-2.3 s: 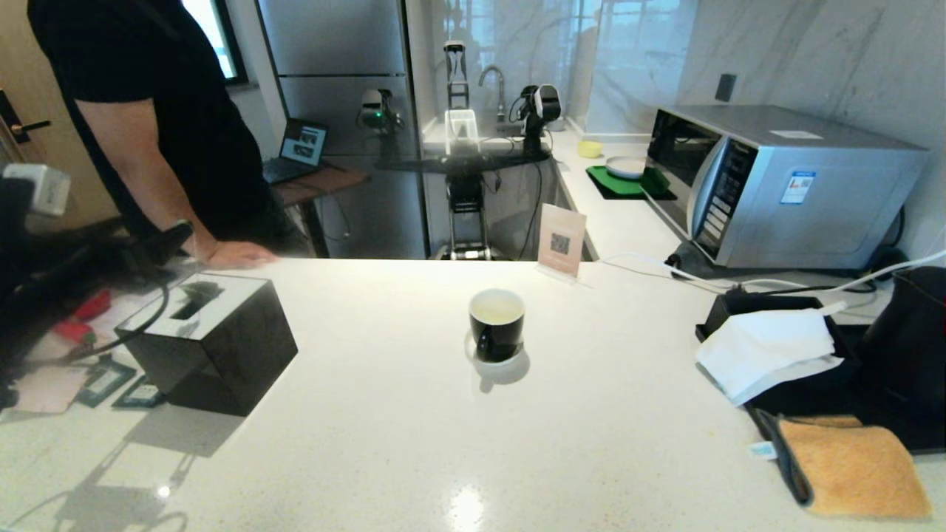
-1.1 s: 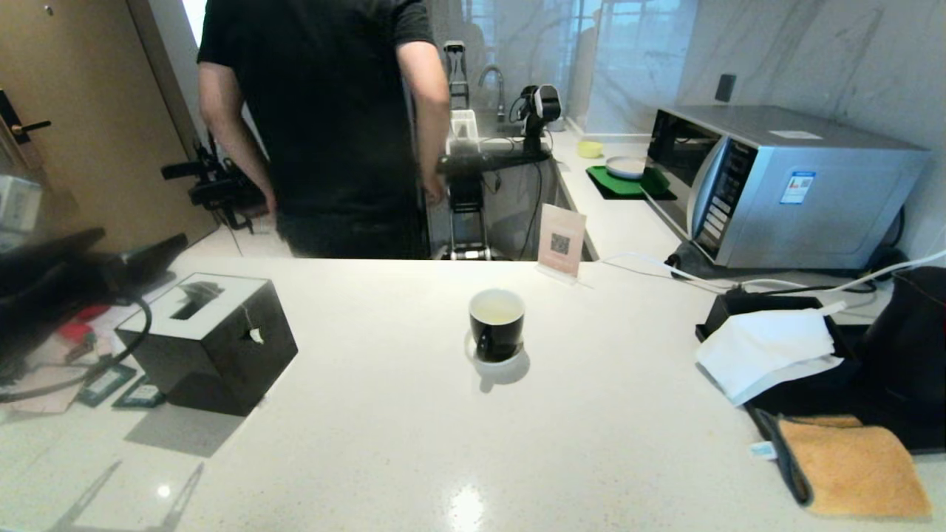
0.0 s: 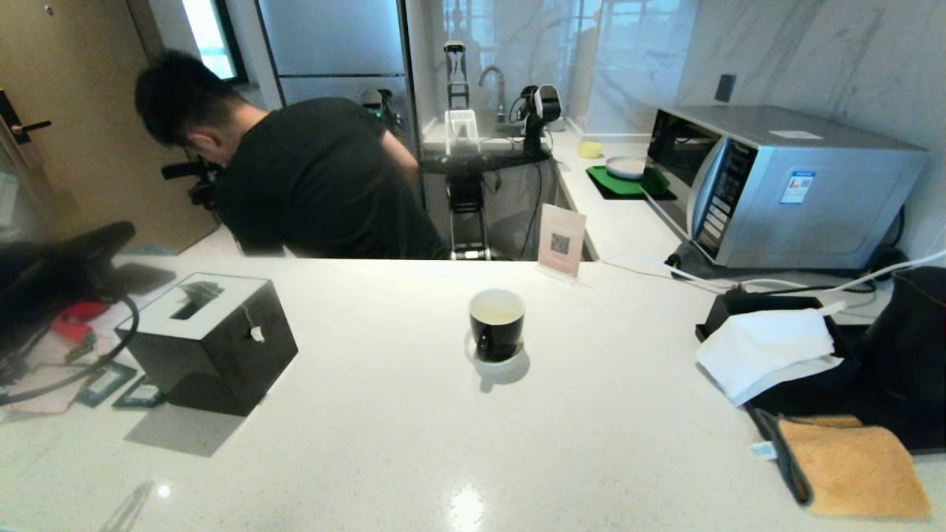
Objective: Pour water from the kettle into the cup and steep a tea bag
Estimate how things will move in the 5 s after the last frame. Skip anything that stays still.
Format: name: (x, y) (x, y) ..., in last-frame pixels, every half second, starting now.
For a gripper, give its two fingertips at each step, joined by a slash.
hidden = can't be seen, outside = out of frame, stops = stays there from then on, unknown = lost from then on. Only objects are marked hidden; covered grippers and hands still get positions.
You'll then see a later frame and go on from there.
robot's left gripper: (131, 226)/(133, 226) (126, 227)/(128, 227) (121, 244)/(124, 244) (121, 245)/(123, 245) (128, 261)/(130, 260) (147, 275)/(149, 275) (150, 278)/(152, 278) (171, 273)/(173, 273) (186, 269)/(187, 269) (204, 270)/(205, 270) (206, 287)/(208, 287)

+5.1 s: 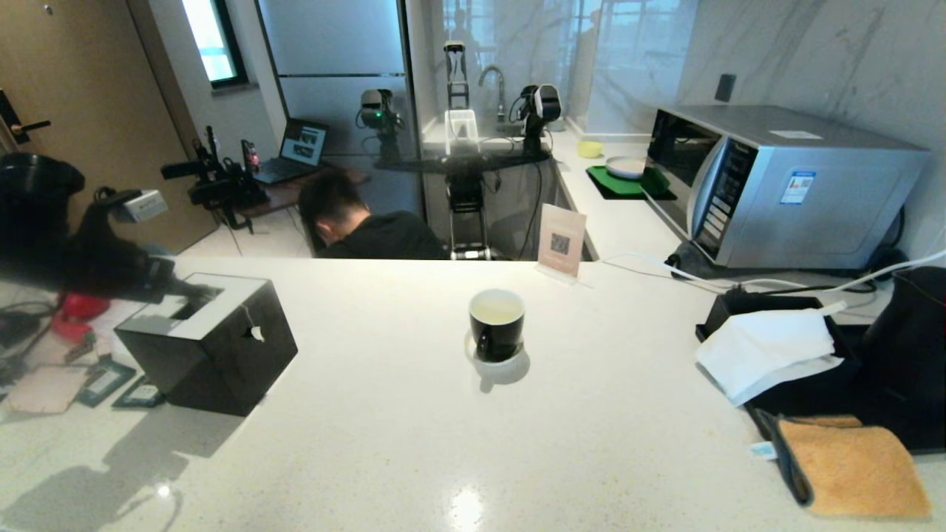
robot's left gripper: (205, 293)/(206, 293) (206, 305)/(207, 305) (201, 290)/(202, 290) (197, 282)/(199, 282) (201, 282)/(202, 283) (207, 289)/(208, 289) (211, 298)/(212, 298) (208, 293)/(209, 293) (201, 277)/(202, 277) (196, 258)/(197, 258) (189, 260)/(191, 260)

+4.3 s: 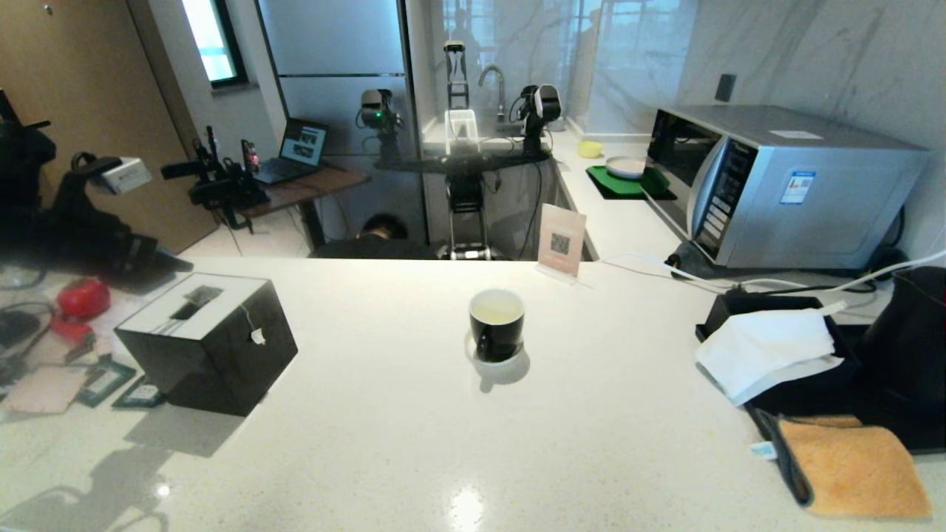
robot's left gripper: (196, 267)/(197, 267) (193, 256)/(194, 256) (188, 266)/(189, 266) (200, 278)/(202, 278) (208, 291)/(209, 291) (212, 299)/(213, 299) (215, 305)/(216, 306) (208, 294)/(209, 294) (195, 274)/(197, 275) (187, 271)/(188, 272) (197, 288)/(198, 289)

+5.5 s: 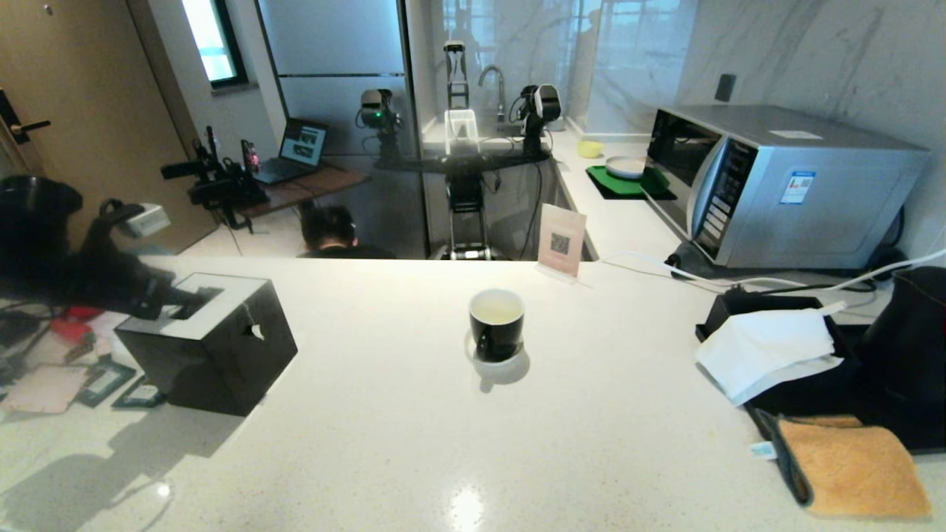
robot's left gripper: (207, 300)/(208, 300) (210, 306)/(211, 306) (206, 296)/(207, 297) (190, 273)/(192, 273) (165, 247)/(167, 248) (156, 263)/(158, 263) (138, 375)/(140, 375) (80, 520)/(83, 520) outside outside outside

